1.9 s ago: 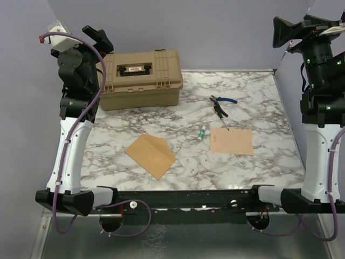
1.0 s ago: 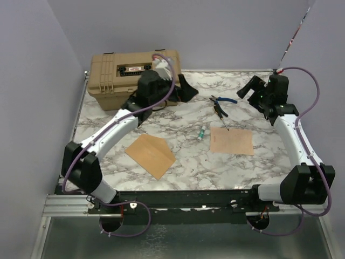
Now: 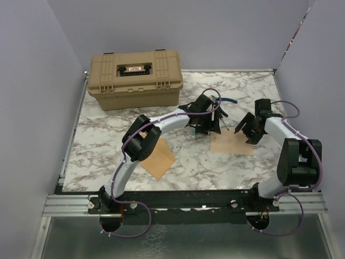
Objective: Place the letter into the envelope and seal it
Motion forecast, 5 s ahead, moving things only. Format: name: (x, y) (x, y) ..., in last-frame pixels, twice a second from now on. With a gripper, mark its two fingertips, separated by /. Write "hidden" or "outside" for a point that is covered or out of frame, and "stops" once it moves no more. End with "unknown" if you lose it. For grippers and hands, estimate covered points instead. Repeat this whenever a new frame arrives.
tan and cream letter sheet: (232, 141) (231, 141) (230, 141) (230, 140) (229, 140) (225, 135) (207, 112) (189, 106) (184, 100) (185, 98) (190, 82)
green and white glue stick: (195, 132) (184, 131) (175, 129) (167, 128) hidden hidden (156, 125) stops
robot's left gripper: (208, 133)/(219, 133) (212, 134)/(219, 134) (209, 133)/(221, 131) (200, 132)/(213, 129) (206, 134)/(214, 132) (214, 128)/(214, 128) (203, 102)/(203, 102) (187, 90)/(187, 90) (180, 82)/(180, 82) (179, 80)/(180, 81) (169, 63)/(180, 77)
robot's right gripper: (236, 132)/(247, 141) (233, 134)/(242, 143) (231, 132)/(240, 141) (232, 132)/(240, 141) (231, 132)/(239, 141) (231, 127)/(239, 136) (223, 98)/(232, 101) (210, 93)/(214, 86) (197, 102)/(197, 97) (192, 98)/(192, 98) (199, 78)/(199, 78)

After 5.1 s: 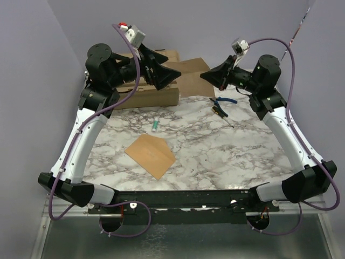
tan and cream letter sheet: (191, 78) (198, 68) (198, 67) (197, 72) (196, 78) (200, 82) (200, 84) (198, 84) (196, 83) (195, 81) (193, 79)
robot's left gripper: (168, 58)/(180, 71) (167, 49)/(178, 63) (171, 46)/(183, 50) (176, 58)/(185, 66) (180, 63)/(183, 68) (182, 73)/(182, 75) (182, 77)/(183, 81) (183, 78)/(183, 80) (183, 79)/(183, 79) (177, 71)/(177, 71) (178, 72)/(178, 72)
robot's right gripper: (201, 74)/(201, 74) (208, 61)/(208, 61) (206, 59)/(206, 59) (205, 53)/(205, 53) (198, 62)/(198, 62) (198, 69)/(198, 69) (197, 71)/(197, 71) (197, 70)/(197, 70) (197, 70)/(199, 65) (211, 56)/(221, 51) (200, 75)/(205, 59)

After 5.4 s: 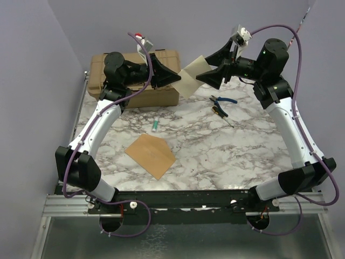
tan and cream letter sheet: (192, 77) (193, 79) (194, 81) (194, 81) (195, 77) (195, 74) (196, 79) (196, 86) (195, 88) (195, 91) (189, 100)
robot's left gripper: (180, 76)/(180, 76) (180, 77)/(180, 77) (181, 76)/(181, 76) (180, 73)/(182, 80) (182, 70)/(182, 70) (192, 67)/(192, 67) (192, 70)/(192, 70) (192, 74)/(192, 74) (191, 76)/(191, 76) (177, 73)/(181, 84) (183, 83)/(187, 91)
robot's right gripper: (197, 76)/(202, 62) (199, 67)/(209, 55) (199, 73)/(199, 73) (200, 73)/(200, 73) (198, 82)/(199, 72) (193, 85)/(193, 78) (199, 74)/(202, 67) (197, 86)/(196, 80) (197, 90)/(197, 90) (197, 86)/(197, 86) (187, 102)/(187, 102)

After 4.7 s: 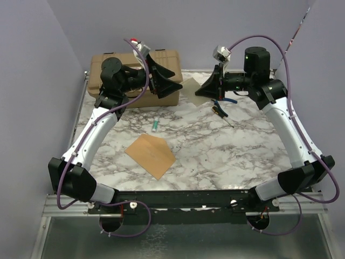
tan and cream letter sheet: (195, 92) (187, 97) (185, 91) (183, 56) (182, 45) (179, 61) (178, 77) (180, 87) (182, 98) (181, 96) (179, 88)
robot's left gripper: (175, 74)/(182, 85) (186, 92)/(186, 94) (184, 80)/(184, 80) (168, 42)/(168, 42) (166, 38)/(166, 38) (159, 45)/(169, 44) (173, 74)/(180, 82) (167, 75)/(175, 84) (169, 76)/(173, 84) (177, 87)/(178, 88) (172, 75)/(172, 75)
robot's right gripper: (195, 93)/(195, 93) (186, 104)/(186, 104) (187, 95)/(194, 81) (190, 50)/(196, 49) (185, 42)/(185, 41) (182, 52)/(182, 52) (179, 89)/(179, 89) (180, 94)/(180, 94) (179, 97)/(179, 97) (178, 97)/(178, 97) (178, 101)/(178, 97)

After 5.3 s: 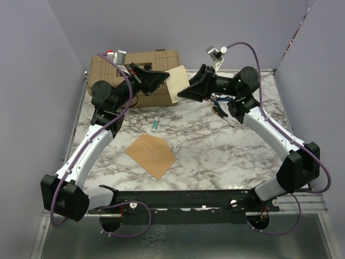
tan and cream letter sheet: (178, 84) (177, 89) (172, 107) (166, 126) (164, 141) (163, 145) (161, 147) (160, 149) (162, 150) hidden hidden
brown envelope: (151, 155) (151, 155) (151, 155) (151, 155) (152, 155) (153, 156) (155, 156) (157, 156) stops
robot's left gripper: (168, 72)/(168, 72) (167, 75)/(167, 75) (159, 77)/(168, 78) (141, 132)/(145, 130) (138, 158)/(139, 158) (141, 157)/(141, 157) (143, 156)/(143, 156) (146, 155)/(147, 155) (141, 159)/(147, 154) (143, 159)/(145, 158) (143, 159)/(145, 158)
robot's right gripper: (178, 93)/(177, 90) (179, 84)/(179, 83) (179, 86)/(179, 86) (168, 121)/(168, 121) (164, 140)/(164, 140) (161, 145)/(161, 145) (159, 147)/(159, 147) (158, 147)/(160, 146) (158, 143)/(165, 142) (159, 149)/(165, 148) (154, 152)/(160, 151)

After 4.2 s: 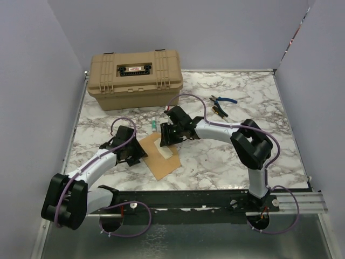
green and white glue stick: (154, 125) (154, 125) (154, 125) (154, 125) (154, 125) hidden hidden hidden (173, 121) (177, 124) (177, 124)
robot's left gripper: (141, 161)/(147, 156) (143, 159)/(145, 158) (144, 159)/(146, 158) (144, 158)/(146, 156) (136, 141)/(149, 135) (148, 127)/(159, 125) (151, 127)/(157, 127) (162, 122)/(162, 122) (177, 126)/(177, 127) stops
robot's right gripper: (160, 146)/(167, 144) (158, 150)/(163, 149) (154, 152)/(159, 151) (155, 151)/(161, 150) (165, 127)/(175, 126) (182, 127)/(192, 127) (187, 125)/(197, 126) (187, 120)/(197, 120) (179, 115)/(190, 117) (178, 121)/(184, 122) (179, 121)/(182, 122)

